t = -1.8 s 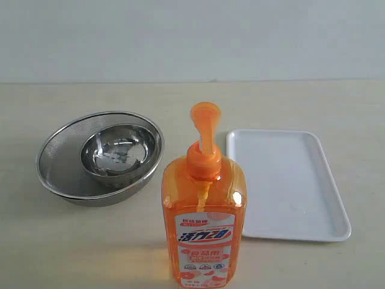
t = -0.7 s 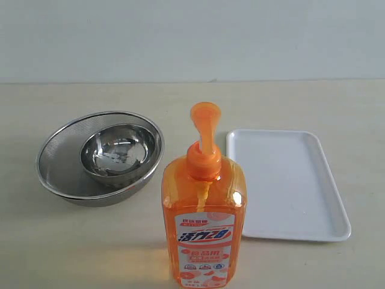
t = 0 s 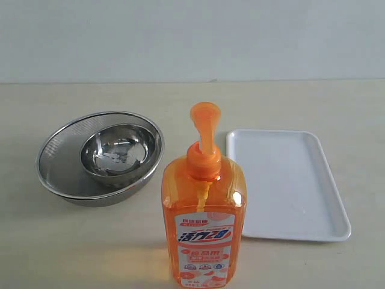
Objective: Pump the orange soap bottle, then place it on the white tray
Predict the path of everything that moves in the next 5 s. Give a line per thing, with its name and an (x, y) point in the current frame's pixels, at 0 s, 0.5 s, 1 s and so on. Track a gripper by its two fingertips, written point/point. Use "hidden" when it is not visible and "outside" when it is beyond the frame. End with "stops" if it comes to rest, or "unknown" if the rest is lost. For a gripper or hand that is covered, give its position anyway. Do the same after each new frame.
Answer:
robot's right gripper: outside outside outside (306, 163)/(328, 135) (251, 216)/(264, 164) (246, 210)/(262, 165) (232, 221)/(253, 167) (233, 210)/(257, 160) (226, 219)/(254, 158) (221, 225)/(250, 160) (184, 235)/(211, 175)

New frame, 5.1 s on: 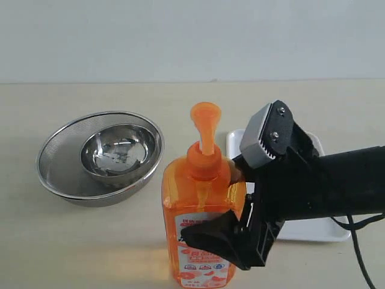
orange soap pump bottle: (204, 210) (200, 204) (193, 187) (189, 170) (192, 153) (186, 129) (180, 149) (174, 152) (174, 155) (176, 166) (176, 166)
robot's right gripper: (184, 235)/(213, 175) (191, 223)/(211, 181) (188, 197)/(208, 160) (179, 177)/(201, 141) (175, 155)/(199, 123) (168, 128)/(194, 101) (162, 145)/(187, 119) (157, 147)/(181, 121) (157, 150)/(181, 125) (143, 151)/(176, 122) (144, 148)/(177, 118)

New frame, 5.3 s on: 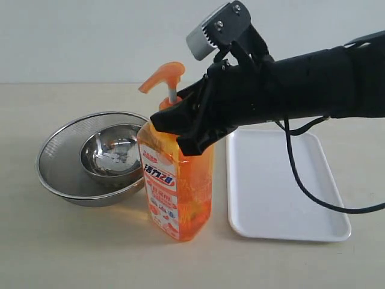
orange soap pump bottle: (176, 166) (183, 158) (189, 150) (199, 142) (205, 136) (207, 131) (200, 124) (199, 118) (193, 119) (190, 120) (188, 120)
robot's right gripper: (154, 120)/(170, 102) (161, 109)/(176, 93) (170, 102)/(186, 88) (176, 96)/(192, 82) (185, 86)/(203, 76) (193, 73)/(213, 67) (189, 66)/(209, 63) (188, 61)/(208, 59) (181, 61)/(202, 57) (147, 58)/(195, 48) (168, 128)/(212, 111)

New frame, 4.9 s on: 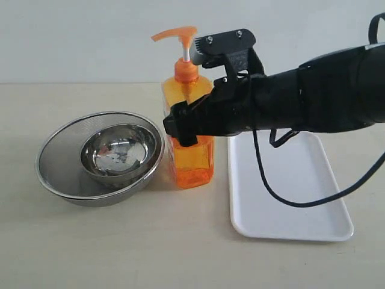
robot's right gripper: (166, 122)/(210, 106) (167, 138)/(208, 115) (191, 118)/(234, 96) (206, 129)/(251, 104) (208, 128)/(253, 105) (195, 126)/(238, 98) (198, 174)/(240, 140) (205, 163)/(250, 131) (235, 117)/(289, 104) (221, 107)/(274, 87) (226, 133)/(277, 101)

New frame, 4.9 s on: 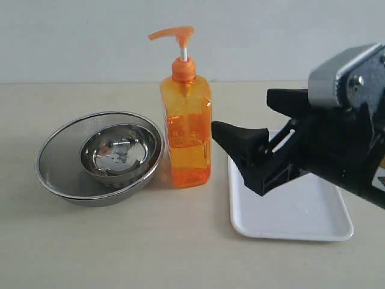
robot's right gripper: (213, 124)/(263, 94) (225, 128)/(276, 97) (211, 134)/(260, 104) (214, 130)/(264, 100) (214, 127)/(264, 98) (216, 109)/(266, 88) (192, 128)/(238, 102) (189, 137)/(234, 112) (172, 149)/(218, 120) (156, 139)/(205, 118) (159, 118)/(210, 105)

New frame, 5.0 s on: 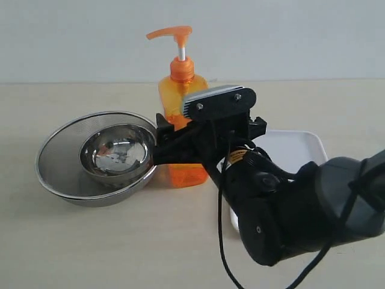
robot's right gripper: (159, 118)/(210, 105) (159, 120)/(208, 107) (164, 117)/(201, 105) (165, 119)/(202, 103) (161, 125)/(196, 104) (160, 129)/(195, 107) stops

